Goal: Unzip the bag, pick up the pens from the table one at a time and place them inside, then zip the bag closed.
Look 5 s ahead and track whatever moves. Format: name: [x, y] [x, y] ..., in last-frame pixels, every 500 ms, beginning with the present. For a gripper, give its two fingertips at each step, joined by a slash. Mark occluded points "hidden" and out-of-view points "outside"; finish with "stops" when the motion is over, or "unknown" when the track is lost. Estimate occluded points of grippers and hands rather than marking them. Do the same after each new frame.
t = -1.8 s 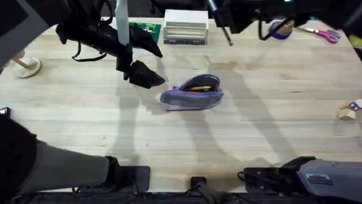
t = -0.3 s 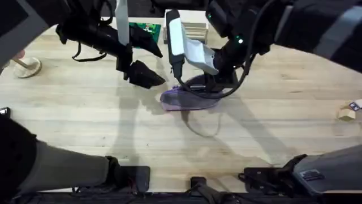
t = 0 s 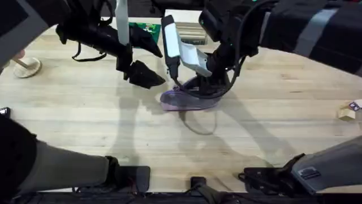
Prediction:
robot's left gripper: [163, 55]/[167, 77] [163, 55]/[167, 77] [163, 55]/[167, 77] [163, 54]/[167, 77] [161, 63]/[163, 85] [144, 63]/[142, 90] [140, 68]/[135, 95] stops
robot's right gripper: [198, 90]/[198, 90] [182, 91]/[182, 91] [184, 105]/[177, 80] [183, 103]/[178, 76] [182, 93]/[179, 60] [174, 83]/[192, 63] [169, 75]/[195, 71] [164, 68]/[190, 64] [162, 77]/[186, 74] [164, 83]/[187, 80] [161, 90]/[184, 85]

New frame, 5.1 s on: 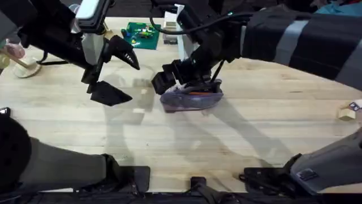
robot's left gripper: [140, 68]/[134, 96] [140, 68]/[134, 96] [140, 69]/[134, 96] [140, 68]/[134, 96] [143, 68]/[138, 96] [147, 71]/[144, 95] [166, 79]/[161, 100] [173, 90]/[172, 94] [173, 92]/[173, 92] stops
robot's right gripper: [161, 90]/[184, 85] [167, 89]/[179, 87] [173, 88]/[173, 88] [173, 88]/[173, 88] [173, 78]/[173, 78] [173, 78]/[173, 78] [173, 78]/[173, 78] [173, 78]/[173, 78] [183, 75]/[183, 75] [222, 67]/[222, 67] [232, 85]/[232, 85]

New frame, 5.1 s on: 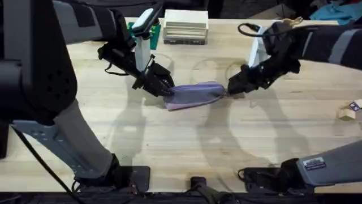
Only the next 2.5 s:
robot's left gripper: [176, 91]/[176, 91] [175, 91]/[175, 91] [174, 91]/[174, 91] [177, 81]/[170, 102] [177, 77]/[171, 99] [167, 46]/[164, 75]
robot's right gripper: [231, 90]/[231, 90] [228, 76]/[238, 79] [234, 43]/[255, 45] [253, 31]/[281, 23] [257, 46]/[286, 29] [260, 59]/[290, 34]

